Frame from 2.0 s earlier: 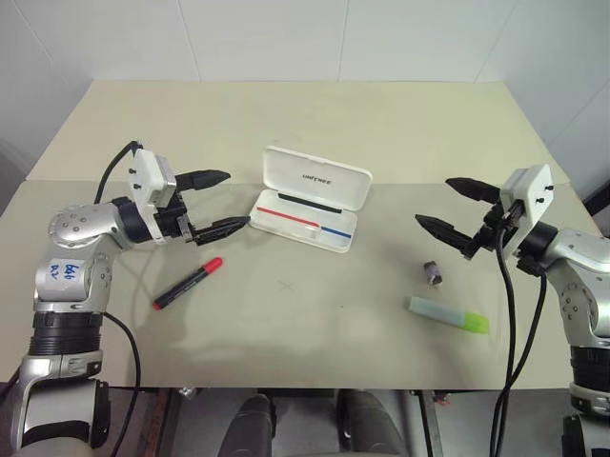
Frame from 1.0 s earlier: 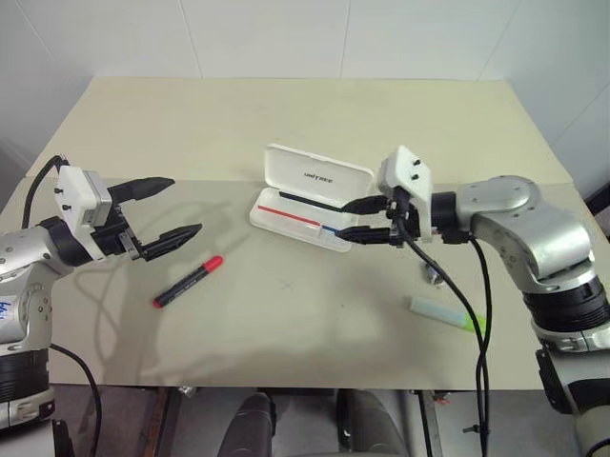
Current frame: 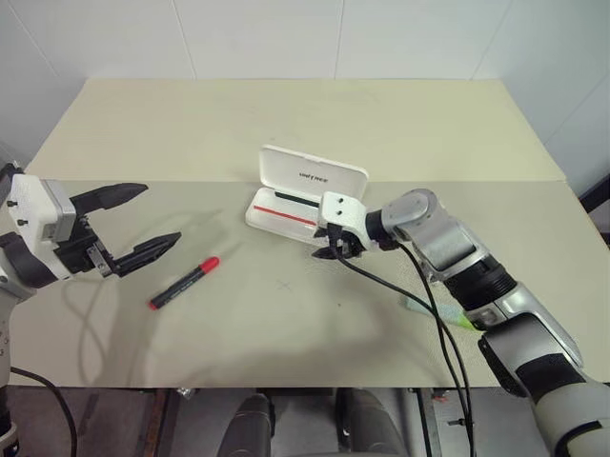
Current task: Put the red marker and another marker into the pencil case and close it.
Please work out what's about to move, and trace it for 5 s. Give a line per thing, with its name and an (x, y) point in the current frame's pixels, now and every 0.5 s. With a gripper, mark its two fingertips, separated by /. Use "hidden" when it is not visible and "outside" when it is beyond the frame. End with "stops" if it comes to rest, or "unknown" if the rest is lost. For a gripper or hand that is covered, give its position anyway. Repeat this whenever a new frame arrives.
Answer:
white pencil case: (309, 199) (309, 199) (313, 222) (317, 245) (312, 265) (308, 253) stops
black marker with red cap: (187, 283) (187, 283) (187, 283) (187, 283) (187, 283) (178, 283) (178, 283) (178, 283) (177, 282) (174, 276) (195, 268)
highlighter with green cap: (448, 315) (448, 315) (448, 315) (448, 315) (448, 315) (436, 308) stops
small purple-gray eraser: (432, 273) (432, 273) hidden hidden hidden hidden hidden (419, 268) stops
left gripper: (149, 187)/(182, 233) (170, 199)/(198, 245) (178, 221)/(200, 267) (186, 243)/(201, 289) (201, 259)/(213, 310) (207, 256)/(218, 307) (182, 259)/(197, 305) (150, 262)/(170, 303) (146, 278)/(168, 304) (159, 284)/(166, 293) (176, 274)/(182, 284)
right gripper: (314, 235)/(312, 254) (325, 237)/(323, 254) (343, 259)/(343, 271) (361, 280)/(362, 288) (361, 297)/(362, 305) (348, 295)/(347, 305) (337, 260)/(342, 295) (335, 225)/(341, 276) (338, 202)/(341, 260) (340, 198)/(340, 259) (348, 198)/(346, 256)

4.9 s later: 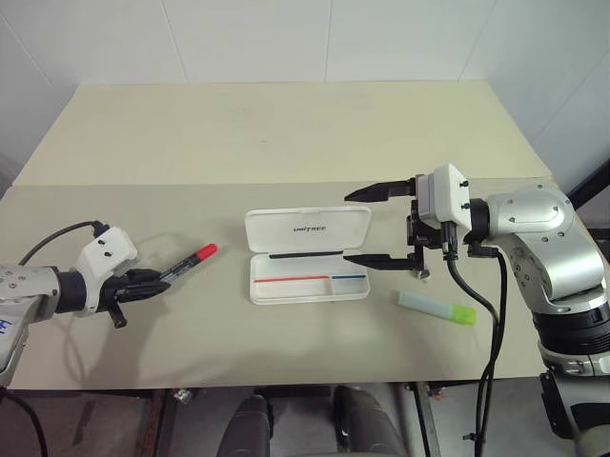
white pencil case: (308, 255) (308, 255) (314, 253) (325, 251) (327, 254) (324, 257) (320, 256) (318, 256) stops
black marker with red cap: (182, 268) (245, 268) (291, 260) (312, 257) (315, 260) (311, 262) (307, 262) (306, 262) stops
highlighter with green cap: (436, 308) (436, 308) (439, 309) (447, 312) (449, 313) (446, 310) (443, 308) (442, 306) (441, 305) (428, 284) (350, 277)
small purple-gray eraser: (419, 268) (419, 268) (423, 268) (430, 271) (431, 271) (428, 269) (425, 267) (424, 267) stops
left gripper: (164, 275)/(171, 285) (224, 267)/(226, 281) (270, 254)/(271, 269) (291, 250)/(292, 264) (299, 253)/(299, 273) (294, 259)/(291, 288) (260, 258)/(258, 297) (239, 249)/(238, 303) (235, 247)/(233, 303) (229, 253)/(226, 310) (207, 265)/(207, 320)
right gripper: (343, 198)/(342, 257) (366, 197)/(361, 253) (388, 202)/(375, 255) (396, 204)/(379, 257) (393, 203)/(376, 256) (390, 202)/(374, 254) (410, 223)/(399, 273) (438, 275)/(436, 321) (443, 296)/(441, 322) (431, 277)/(428, 297) (356, 268)/(352, 288)

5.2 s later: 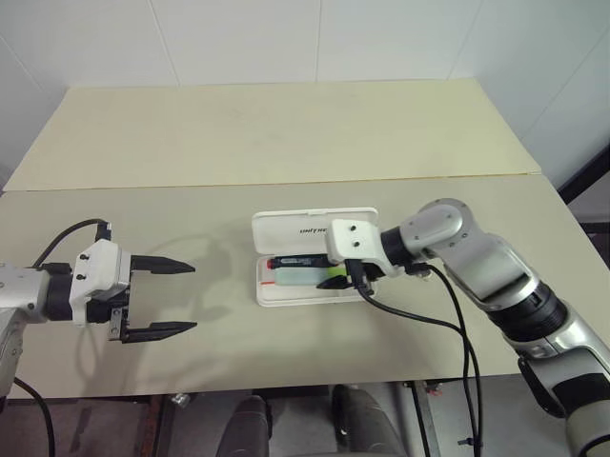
highlighter with green cap: (314, 276) (291, 293) (291, 290) (295, 290) stops
small purple-gray eraser: (419, 265) hidden hidden (416, 265) (417, 265) (419, 266) (409, 267) (380, 266) (359, 279) stops
left gripper: (196, 269)/(198, 324) (192, 272)/(197, 327) (195, 268)/(200, 324) (211, 260)/(214, 316) (235, 250)/(234, 304) (247, 247)/(245, 299) (247, 249)/(246, 302) (245, 250)/(244, 302) (242, 250)/(242, 303) (236, 246)/(238, 294) (227, 240)/(230, 279)
right gripper: (320, 267)/(315, 287) (296, 282)/(294, 302) (290, 262)/(292, 290) (326, 239)/(324, 276) (394, 245)/(382, 276) (416, 259)/(407, 276) (407, 259)/(402, 271) (382, 260)/(379, 273) (360, 272)/(359, 285) (367, 259)/(368, 285) (379, 237)/(385, 283)

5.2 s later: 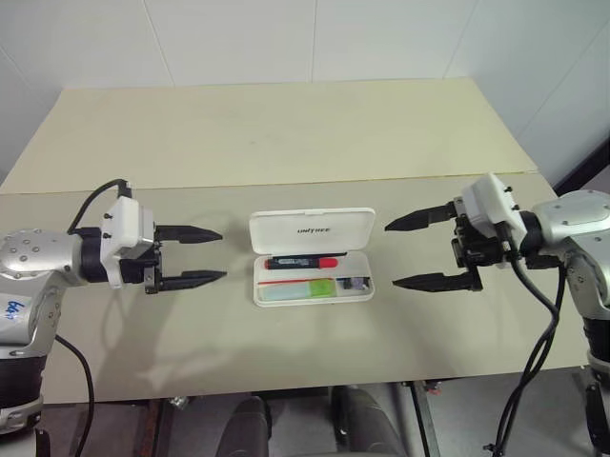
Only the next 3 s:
white pencil case: (315, 257) (315, 257) (315, 257) (316, 268) (318, 277) stops
left gripper: (223, 237)/(227, 273) (218, 218)/(218, 227) (247, 211)/(246, 216) (275, 236)/(275, 240) (298, 264)/(297, 268) (263, 249)/(270, 268) (199, 227)/(223, 271)
right gripper: (384, 228)/(392, 283) (383, 212)/(391, 265) (371, 207)/(378, 260) (363, 207)/(369, 260) (359, 211)/(364, 264) (366, 219)/(369, 269) (378, 224)/(379, 271)

